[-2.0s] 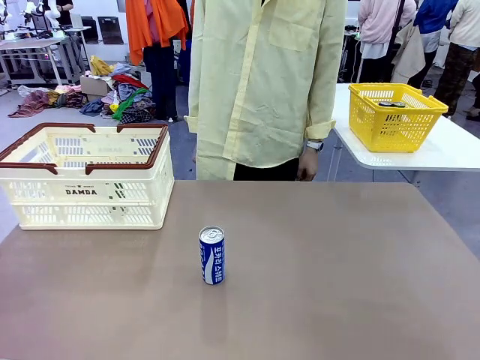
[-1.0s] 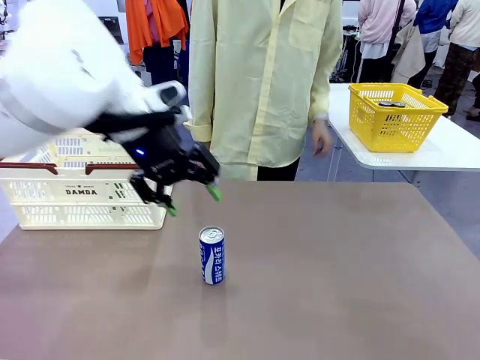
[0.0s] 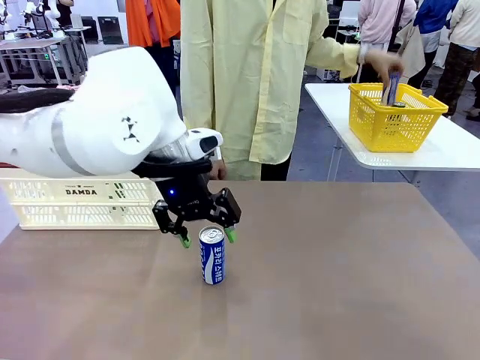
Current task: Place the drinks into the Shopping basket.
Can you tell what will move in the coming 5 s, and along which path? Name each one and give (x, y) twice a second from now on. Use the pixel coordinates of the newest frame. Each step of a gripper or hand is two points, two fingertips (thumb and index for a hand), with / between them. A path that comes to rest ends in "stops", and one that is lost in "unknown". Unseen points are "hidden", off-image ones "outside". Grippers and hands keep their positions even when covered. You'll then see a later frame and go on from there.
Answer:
blue Pocari Sweat can: (391, 88) (315, 151) (229, 193) (144, 227) (110, 244) (106, 247) stops
hand on the left: (223, 175)/(219, 180) outside outside outside outside (194, 170)/(191, 175) (197, 172)/(194, 177) (202, 176)/(199, 180) outside outside outside
hand on the right: (385, 82)/(398, 76) (310, 134)/(321, 142) (224, 174)/(236, 187) (131, 211)/(144, 222) (89, 234)/(109, 243) (220, 187)/(232, 192) (288, 168)/(295, 171) (288, 178)/(293, 182) (290, 180)/(295, 185) (291, 177)/(296, 182) (288, 167)/(292, 173)
robot's left gripper: (232, 238)/(192, 243) (230, 239)/(189, 243) (232, 234)/(192, 239) (113, 130)/(88, 170) outside outside outside (152, 167)/(113, 197) (218, 221)/(174, 226) (228, 234)/(186, 236) (232, 241)/(190, 242)

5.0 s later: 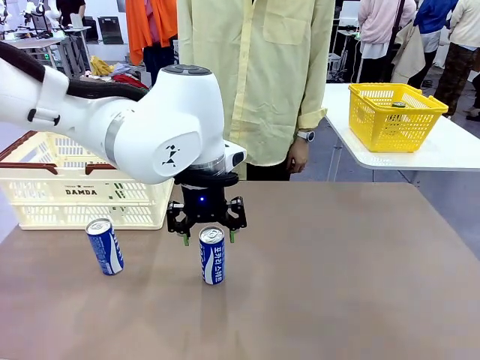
blue Pocari Sweat can: (212, 255) (212, 255) (212, 255) (211, 256) (211, 256) (190, 196) (141, 134) (111, 118) (104, 123) (97, 124) (90, 129)
hand on the right: (288, 167)/(292, 173) (281, 170)/(284, 175) (279, 170)/(282, 175) (277, 168)/(280, 174) (276, 171)/(280, 177) (278, 174)/(282, 179) stops
robot's left gripper: (232, 241)/(190, 242) (232, 252)/(192, 252) (229, 252)/(189, 253) (224, 257)/(195, 258) (223, 257)/(199, 257) (222, 214)/(197, 215) (149, 119)/(124, 119) (113, 124)/(88, 126) (124, 117)/(99, 120) (126, 122)/(103, 121) (96, 128)/(75, 128)

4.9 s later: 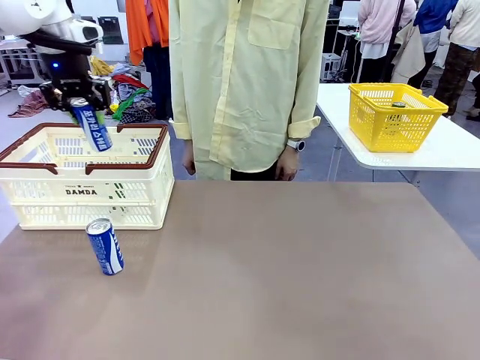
blue Pocari Sweat can: (91, 124) (86, 146) (80, 167) (83, 173) (86, 178) (89, 181) stops
robot's left gripper: (101, 125)/(80, 125) (91, 146)/(70, 146) (90, 168)/(70, 169) (94, 175)/(74, 175) (98, 167)/(68, 167) (96, 128)/(63, 133) (8, 30)/(2, 65) outside outside outside outside

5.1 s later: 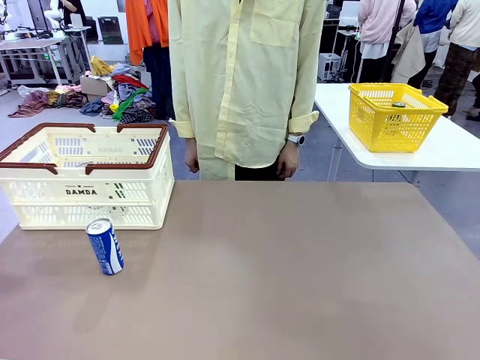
blue Pocari Sweat can: (106, 247) (106, 247) (106, 247) (106, 247) (106, 247) (106, 247) (106, 247) (106, 247) (106, 247) (104, 237) (95, 188)
green and white cider can: (395, 119) (395, 119) (395, 119) (395, 119) (395, 119) (399, 80) (401, 166) (355, 241) (352, 241) stops
hand on the left: (198, 169)/(196, 173) (200, 170)/(197, 175) (220, 174)/(216, 179) (239, 175)/(235, 181) (235, 173)/(230, 179) (224, 172)/(220, 178) (205, 174)/(200, 178) outside (199, 165)/(197, 169) (203, 167)/(200, 173) (207, 168)/(204, 173)
hand on the right: (277, 173)/(282, 178) (280, 170)/(283, 175) (300, 140)/(306, 144) (365, 74)/(381, 69) (383, 97)/(397, 93) (395, 77)/(409, 66) (388, 150)/(415, 154) (346, 224)/(374, 236) (325, 177)/(339, 183) (302, 162)/(308, 167) (299, 167)/(305, 172)
robot's left gripper: outside outside (62, 184)/(45, 198) (79, 195)/(37, 200) (84, 197)/(44, 201) (111, 223)/(78, 221) (110, 234)/(75, 235) (120, 241)/(86, 242) (124, 242)/(89, 242) (120, 246)/(95, 245) (117, 243)/(96, 242)

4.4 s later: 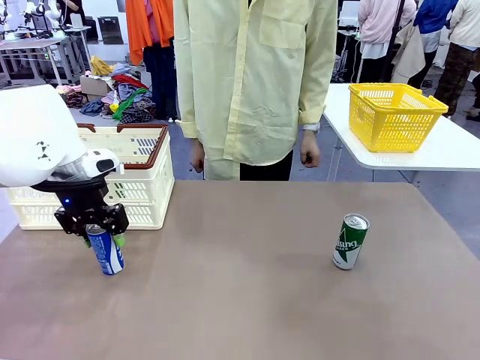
blue Pocari Sweat can: (106, 247) (97, 198) (88, 149) (96, 118) (114, 138) (119, 163) (120, 170) (123, 182) stops
hand on the left: (203, 167)/(199, 173) (206, 168)/(204, 173) (209, 169)/(208, 173) (211, 173)/(209, 177) (211, 176)/(209, 181) (214, 172)/(211, 176) (209, 166)/(207, 172) (203, 160)/(202, 166) (202, 160)/(200, 165) (201, 161)/(200, 165) (200, 163)/(199, 168)
hand on the right: (302, 161)/(308, 166) (300, 166)/(306, 171) (298, 171)/(303, 176) (303, 177)/(308, 183) (309, 180)/(314, 185) (305, 176)/(309, 181) (297, 169)/(301, 175) (289, 164)/(294, 169) stops
robot's left gripper: (121, 245)/(92, 245) (118, 246)/(97, 245) (99, 184)/(77, 185) (107, 100)/(86, 104) (127, 137)/(109, 136) (129, 169)/(112, 168) (130, 170)/(113, 169) (134, 162)/(105, 159) (126, 122)/(96, 129) outside outside

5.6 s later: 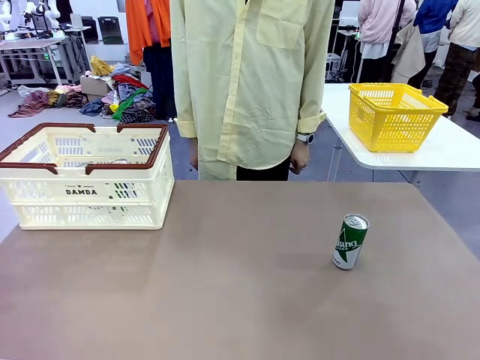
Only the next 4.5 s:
hand on the right: (291, 169)/(295, 174) (289, 171)/(293, 177) (289, 171)/(293, 176) (288, 170)/(291, 175) (284, 166)/(287, 171) (282, 162)/(286, 168) outside outside outside outside
robot's right gripper: outside outside outside outside/(440, 135) (425, 170)/(380, 164) (421, 176)/(377, 171) (384, 219)/(344, 215) (366, 238)/(329, 233) (365, 242)/(328, 237) (361, 245)/(330, 242)

